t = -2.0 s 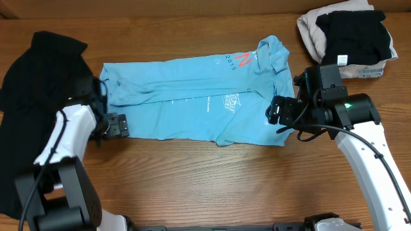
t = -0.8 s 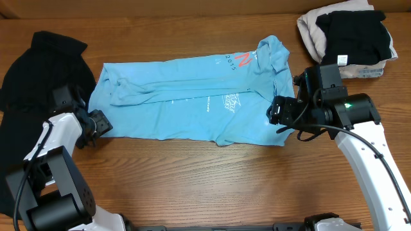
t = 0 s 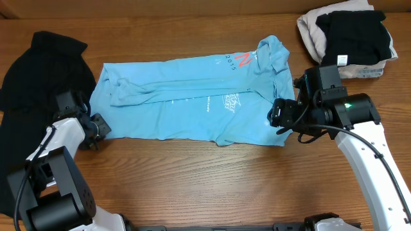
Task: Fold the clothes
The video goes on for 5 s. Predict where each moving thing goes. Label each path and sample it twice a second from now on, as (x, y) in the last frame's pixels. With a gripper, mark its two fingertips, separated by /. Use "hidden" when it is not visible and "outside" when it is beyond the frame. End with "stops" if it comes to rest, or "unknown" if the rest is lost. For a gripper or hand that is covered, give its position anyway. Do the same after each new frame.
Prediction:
light blue T-shirt: (200, 99) (204, 101) (204, 101) (207, 103) (210, 99) (210, 98) (209, 98) (209, 99) (213, 111) (209, 137) (209, 139)
robot's left gripper: (99, 136)/(99, 136) (86, 120)/(86, 119) (84, 115)/(84, 115) (83, 113)/(83, 113) (73, 97)/(73, 97) (72, 89)/(72, 89) (72, 88)/(72, 88) (72, 88)/(72, 88) (74, 94)/(74, 94) (71, 97)/(71, 97) (71, 97)/(71, 97)
robot's right gripper: (268, 117)/(294, 123) (267, 124)/(291, 130) (261, 142)/(280, 148) (277, 151)/(277, 151) (281, 118)/(282, 118) (261, 106)/(289, 112) (248, 121)/(269, 125) (253, 119)/(261, 121) (270, 139)/(270, 139) (284, 132)/(286, 132) (268, 134)/(282, 137)

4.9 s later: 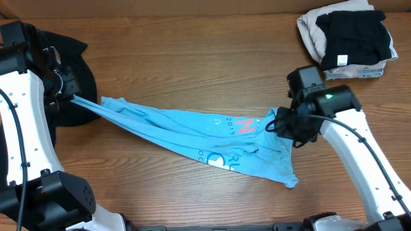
light blue T-shirt: (209, 139) (209, 139) (209, 139) (208, 137) (209, 127) (209, 117) (194, 113) (180, 109) (208, 68) (248, 19) (225, 41)
robot's left gripper: (71, 97)/(71, 97) (70, 97)/(71, 97) (70, 97)/(71, 97) (71, 102)/(72, 102) (74, 110)/(74, 109) (62, 72)/(62, 72) outside outside outside outside (54, 47)/(54, 47)
robot's right gripper: (279, 132)/(286, 134) (251, 147)/(267, 148) (254, 151)/(255, 151) (268, 142)/(268, 142) (289, 156)/(290, 156) (306, 105)/(306, 106) outside outside outside outside (335, 26)/(335, 26)

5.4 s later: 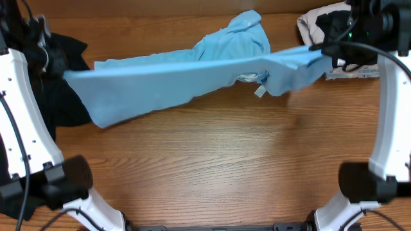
light blue T-shirt: (195, 73) (205, 93) (203, 106) stops
robot's left gripper: (62, 76)/(62, 76) (70, 122)/(70, 121) (75, 149)/(75, 149) (74, 155)/(74, 155) (83, 147)/(83, 146) (92, 134)/(92, 133) (80, 131)/(106, 115) (72, 48)/(107, 43) (90, 59)/(116, 57) (106, 72)/(125, 71) (114, 71)/(114, 71)
robot's right gripper: (330, 51)/(331, 51) (334, 131)/(336, 132) (328, 150)/(328, 150) (318, 146)/(318, 146) (305, 119)/(306, 119) (290, 105)/(292, 105) (281, 96)/(299, 100) (277, 28)/(302, 28) (268, 30)/(291, 26) (258, 35)/(279, 31) (253, 31)/(273, 26)

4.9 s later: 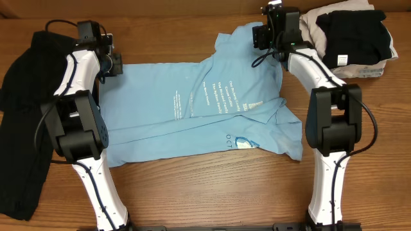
robot's left gripper: (114, 70)/(114, 70) (97, 67)/(120, 65) (105, 64)/(119, 63) (114, 69)/(114, 69) (114, 70)/(114, 70) (114, 76)/(114, 76) (112, 66)/(112, 66) (115, 67)/(115, 67) stops
robot's right gripper: (254, 31)/(274, 26) (252, 37)/(271, 33) (252, 37)/(271, 33) (250, 35)/(270, 30) (257, 37)/(258, 37) (266, 39)/(266, 39) (260, 22)/(275, 19) (256, 35)/(269, 32) (258, 38)/(265, 36) (262, 39)/(262, 39) (265, 38)/(265, 38)

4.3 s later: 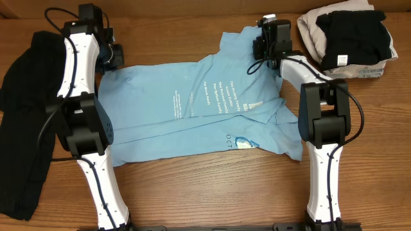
light blue T-shirt: (201, 108) (201, 107) (200, 107) (201, 114) (202, 122) (203, 128) stops
robot's left gripper: (115, 67)/(116, 67) (115, 67)/(116, 67) (111, 60)/(111, 60) (105, 74)/(105, 74) (105, 106)/(105, 106) (101, 134)/(109, 133) (90, 119)/(111, 114) (89, 128)/(123, 122) (81, 130)/(112, 123) (90, 142)/(119, 138) (106, 143)/(115, 142)
robot's right gripper: (259, 41)/(263, 40) (263, 41)/(263, 41) (272, 31)/(272, 31) (279, 60)/(279, 60) (290, 109)/(290, 109) (283, 129)/(298, 132) (282, 109)/(302, 116) (270, 102)/(295, 105) (273, 102)/(301, 105) (276, 102)/(307, 104) (279, 102)/(309, 104)

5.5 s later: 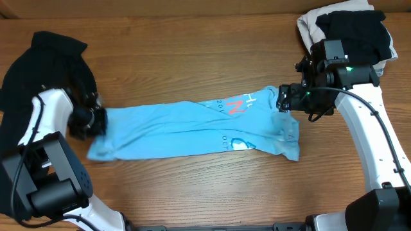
light blue T-shirt: (200, 128) (195, 123) (214, 123) (216, 124) stops
robot's left gripper: (104, 134)/(104, 134) (113, 105)/(114, 105) (180, 99)/(184, 102) (183, 103)/(207, 116) (183, 97)/(202, 113) (183, 101)/(199, 115) (177, 95)/(189, 102) (181, 99)/(189, 104) (181, 100)/(188, 104) (184, 102)/(187, 104) (183, 108)/(183, 108)

